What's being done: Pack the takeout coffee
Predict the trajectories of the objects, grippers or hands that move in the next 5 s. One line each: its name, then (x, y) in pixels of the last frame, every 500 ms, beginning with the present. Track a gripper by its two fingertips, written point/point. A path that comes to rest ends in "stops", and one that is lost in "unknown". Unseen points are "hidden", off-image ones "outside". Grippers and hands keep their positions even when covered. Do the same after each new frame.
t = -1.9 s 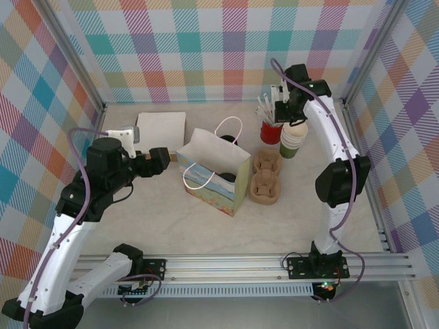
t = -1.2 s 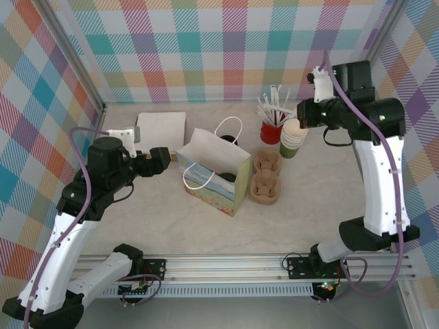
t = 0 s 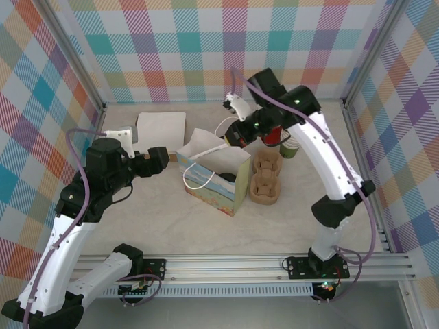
white paper-wrapped straw: (210, 151) (221, 173) stops
white paper napkin: (159, 132) (159, 132) (159, 132) (159, 132) (159, 132) (159, 132) (160, 132) (161, 132) (160, 129) (153, 109) (171, 114)
robot's left gripper: (139, 152)/(164, 150) (138, 154)/(164, 150) (128, 152)/(150, 141) (121, 150)/(136, 138) (129, 134)/(140, 128) (131, 133)/(142, 129) (137, 137)/(143, 134) (139, 132)/(140, 132) (140, 127)/(140, 127) (137, 91)/(137, 91) (163, 95)/(163, 95)
robot's right gripper: (227, 141)/(227, 141) (219, 135)/(228, 129) (253, 153)/(272, 139) (261, 169)/(283, 154) (260, 171)/(282, 157) (258, 171)/(280, 158) (255, 172)/(276, 159) (254, 173)/(275, 160) (254, 173)/(275, 160) (251, 168)/(272, 153) (233, 153)/(247, 126)

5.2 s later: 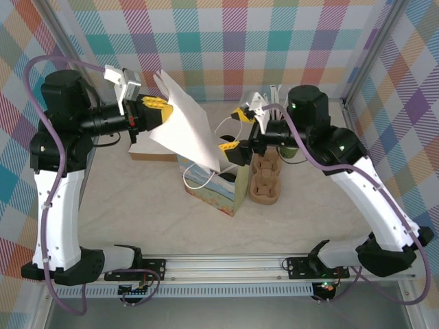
white paper napkin: (186, 123) (191, 137) (197, 140) (207, 143) (211, 152) (213, 157) (214, 159) (215, 161) (216, 165) (216, 168) (216, 169)
robot's left gripper: (171, 107)/(171, 107) (185, 116)/(185, 116) (178, 115)/(182, 130) (148, 137)/(161, 156) (150, 141)/(163, 158) (151, 142)/(164, 158) stops
robot's right gripper: (220, 147)/(231, 117) (189, 151)/(192, 127) (196, 138)/(196, 136) (211, 141)/(212, 139) (208, 149)/(208, 148) (214, 159)/(214, 158) (214, 164)/(214, 163) (213, 170)/(216, 164) (209, 164)/(218, 147) (220, 163)/(226, 152) (221, 171)/(225, 165)

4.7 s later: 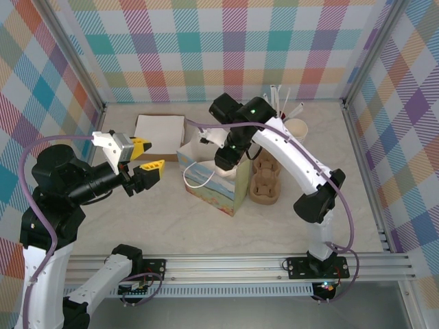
robot's left gripper: (153, 143)/(166, 160) (152, 143)/(165, 160) (143, 146)/(161, 155) (112, 168)/(139, 164) (109, 186)/(137, 177) (117, 187)/(142, 178) (127, 175)/(152, 171) (133, 164)/(157, 163) (128, 165)/(151, 162) (130, 164)/(153, 162) (143, 166)/(165, 166)
robot's right gripper: (222, 166)/(226, 159) (219, 168)/(223, 162) (237, 159)/(249, 145) (284, 171)/(312, 162) (298, 187)/(324, 189) (296, 173)/(320, 176) (292, 161)/(315, 162) stops

